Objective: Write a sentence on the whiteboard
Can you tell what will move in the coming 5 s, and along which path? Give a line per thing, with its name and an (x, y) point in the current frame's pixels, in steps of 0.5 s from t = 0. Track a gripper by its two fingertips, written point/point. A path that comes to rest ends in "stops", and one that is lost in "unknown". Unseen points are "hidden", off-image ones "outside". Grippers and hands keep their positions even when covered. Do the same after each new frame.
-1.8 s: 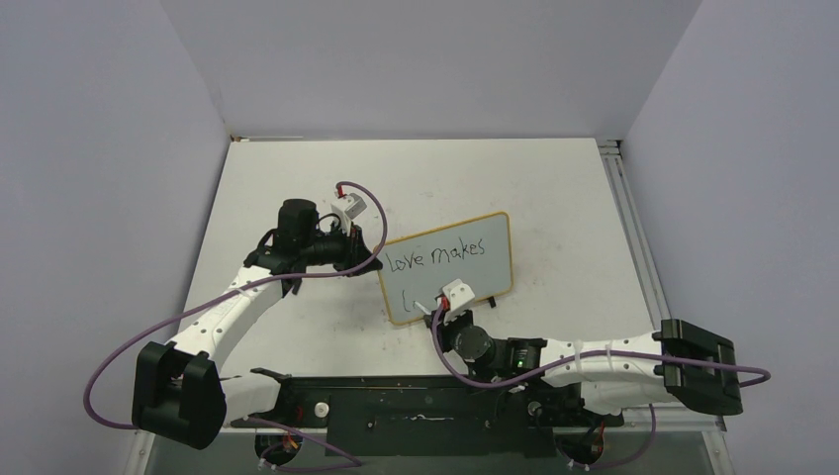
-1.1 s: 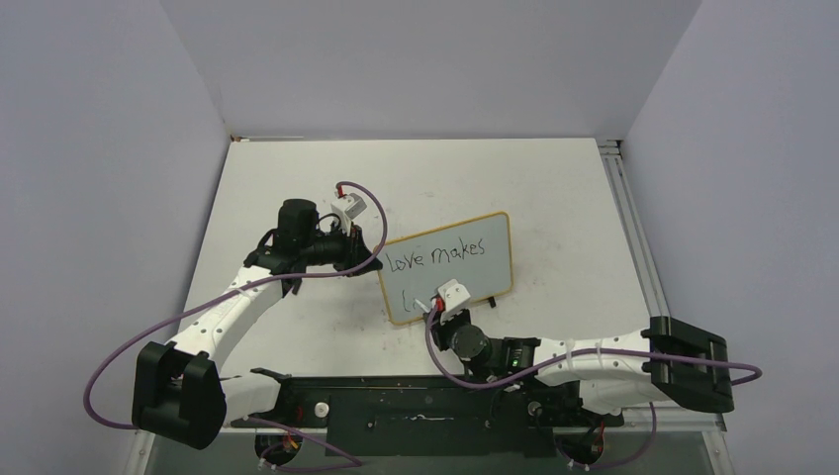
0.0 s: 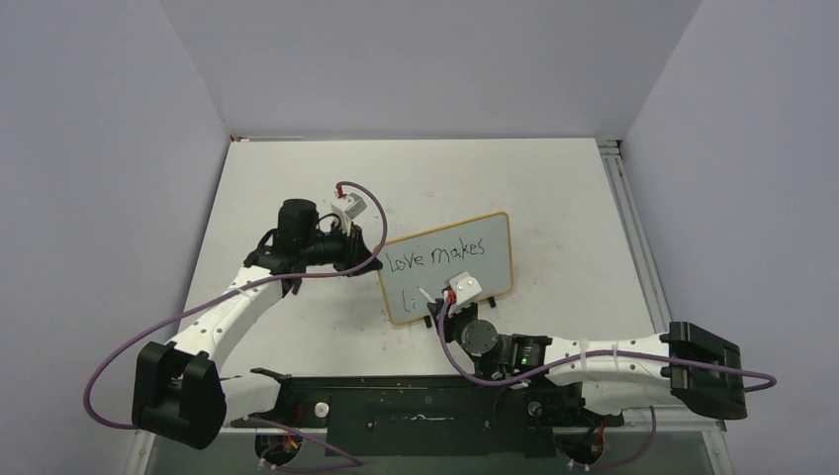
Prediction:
white marker pen: (431, 300) (434, 300) (430, 302) (431, 309) (430, 324) (430, 320) (429, 318) (429, 317) (433, 315) (439, 312) (440, 314)
robot's right gripper: (429, 303)/(435, 300) (432, 301)/(438, 298) (429, 304)/(435, 300) (430, 309)/(435, 306) (431, 325)/(436, 322) (430, 321)/(434, 318) (430, 316)/(435, 313) (428, 317)/(433, 314) (431, 316)/(436, 313) (437, 313)/(442, 311) (439, 314)/(444, 312)

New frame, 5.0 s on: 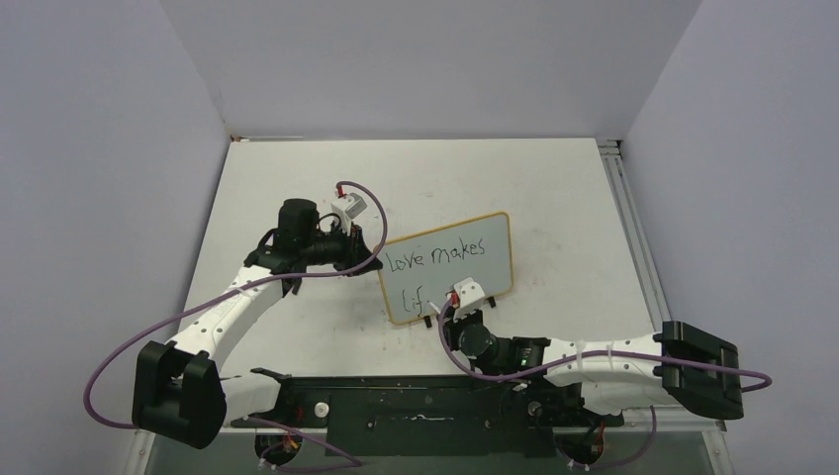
white marker pen: (440, 314) (442, 312) (443, 311) (444, 310) (440, 309) (439, 313) (444, 315) (448, 315) (451, 313) (457, 306) (464, 300)
robot's right gripper: (439, 314)/(444, 312) (439, 313)/(444, 311) (444, 311)/(449, 309) (444, 311)/(449, 308) (440, 309)/(445, 306) (437, 315)/(442, 312) (441, 320)/(446, 317) (448, 316)/(453, 314) (448, 314)/(453, 312) (454, 311)/(460, 309) (462, 301)/(467, 299)

